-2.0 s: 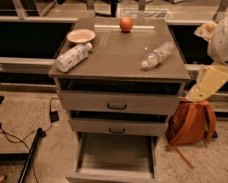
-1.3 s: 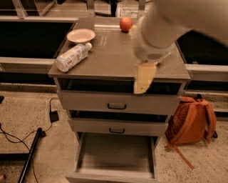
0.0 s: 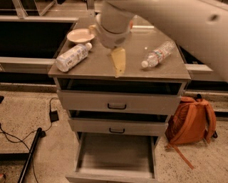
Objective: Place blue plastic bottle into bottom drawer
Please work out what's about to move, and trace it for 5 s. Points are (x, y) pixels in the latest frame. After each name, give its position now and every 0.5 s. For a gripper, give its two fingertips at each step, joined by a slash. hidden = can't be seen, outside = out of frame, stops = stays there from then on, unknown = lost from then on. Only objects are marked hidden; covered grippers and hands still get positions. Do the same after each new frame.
plastic bottle with blue and white label: (73, 58) (73, 58) (73, 58) (73, 58) (72, 58) (75, 56) (94, 52) (125, 53) (151, 72) (163, 95) (160, 105)
robot gripper with yellow fingers: (118, 76)/(89, 28) (105, 68)/(70, 38) (95, 66)/(58, 46) (86, 66)/(53, 51) (77, 67)/(54, 57) (74, 66)/(59, 56) (91, 62)/(79, 48) (118, 63)/(109, 43) (141, 79)/(136, 59) (153, 100)/(151, 81) (152, 110)/(149, 93)

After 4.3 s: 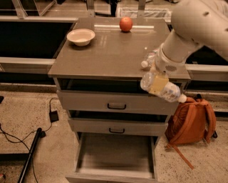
plastic bottle with blue and white label: (162, 88) (162, 103) (156, 108) (156, 120) (155, 133) (157, 134) (154, 136) (143, 150) (139, 156) (136, 155) (129, 154)
robot gripper with yellow fingers: (151, 93)/(150, 74) (153, 108)/(151, 91) (149, 115)/(145, 97) (149, 126)/(146, 110) (149, 138)/(148, 122) (151, 139)/(150, 124) (148, 142)/(147, 126) (139, 154)/(138, 139) (135, 159)/(134, 145) (132, 159)/(132, 145) (125, 157)/(126, 144)

